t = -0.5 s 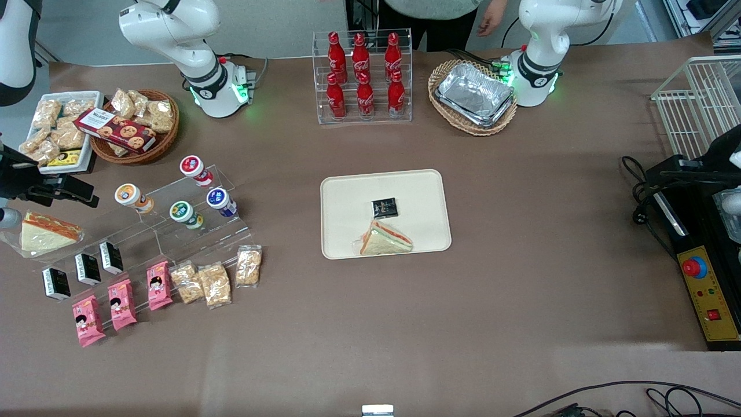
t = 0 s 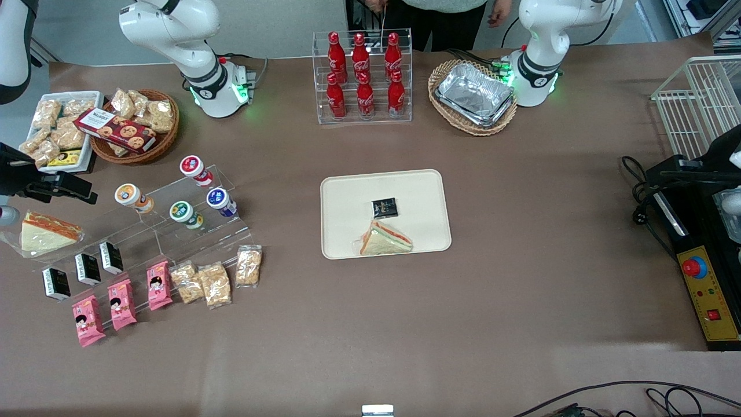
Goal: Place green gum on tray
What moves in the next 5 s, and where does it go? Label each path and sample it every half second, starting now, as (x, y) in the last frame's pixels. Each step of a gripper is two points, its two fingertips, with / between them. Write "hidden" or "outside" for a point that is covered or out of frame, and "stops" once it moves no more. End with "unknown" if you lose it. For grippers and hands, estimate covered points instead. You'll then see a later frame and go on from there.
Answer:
robot gripper: (96, 202)/(91, 186) (116, 187)/(112, 172) (137, 172)/(133, 157) (157, 158)/(154, 143) (170, 168)/(167, 154) (182, 181)/(179, 167) (192, 200)/(190, 187) (193, 206)/(193, 194) (193, 210)/(194, 198) (193, 215)/(195, 202) (194, 217)/(195, 204)

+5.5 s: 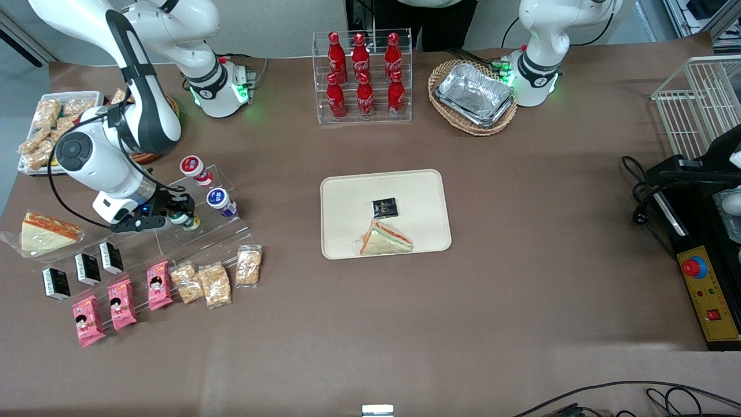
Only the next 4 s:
green gum bottle: (183, 218) (166, 198) (195, 191) (239, 189) (290, 189) (340, 189) (344, 189) (341, 189) (338, 187)
robot gripper: (191, 219)/(192, 206) (174, 197)/(171, 181) (203, 187)/(201, 170) (246, 186)/(245, 171) (294, 190)/(297, 177) (343, 193)/(348, 183) (346, 193)/(352, 183) (350, 195)/(356, 185) (338, 195)/(344, 184)

